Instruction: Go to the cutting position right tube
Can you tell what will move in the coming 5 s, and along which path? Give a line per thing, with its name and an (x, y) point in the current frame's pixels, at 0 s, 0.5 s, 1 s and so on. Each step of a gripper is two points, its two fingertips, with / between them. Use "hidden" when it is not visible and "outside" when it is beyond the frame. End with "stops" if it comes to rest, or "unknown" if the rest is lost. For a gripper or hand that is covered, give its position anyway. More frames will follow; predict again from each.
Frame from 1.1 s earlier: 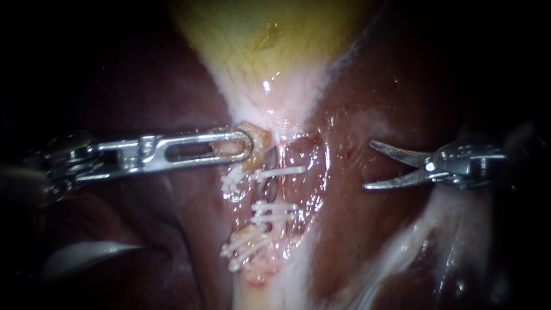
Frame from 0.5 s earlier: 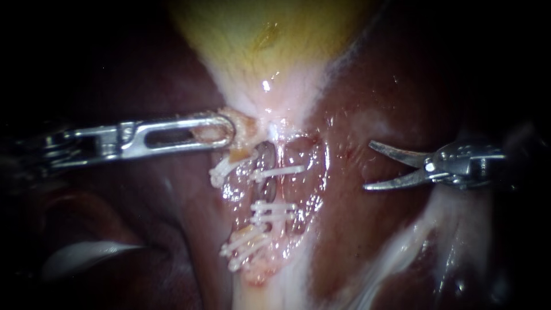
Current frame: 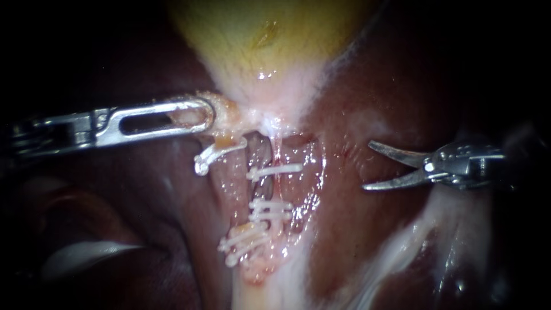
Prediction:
thin red tube with white clips: (276, 187) (276, 187) (276, 187) (276, 187) (274, 186) (271, 186) (269, 186) (265, 186) (266, 188) (261, 187) (255, 185)
right gripper: (368, 143)/(362, 187) (349, 152)/(341, 193) (330, 161)/(321, 199) (311, 170)/(301, 206) (295, 176)/(281, 205) (283, 182)/(265, 206) (269, 185)/(252, 207) (258, 185)/(246, 208) (245, 186)/(246, 217) (233, 185)/(239, 217) (220, 181)/(230, 214)

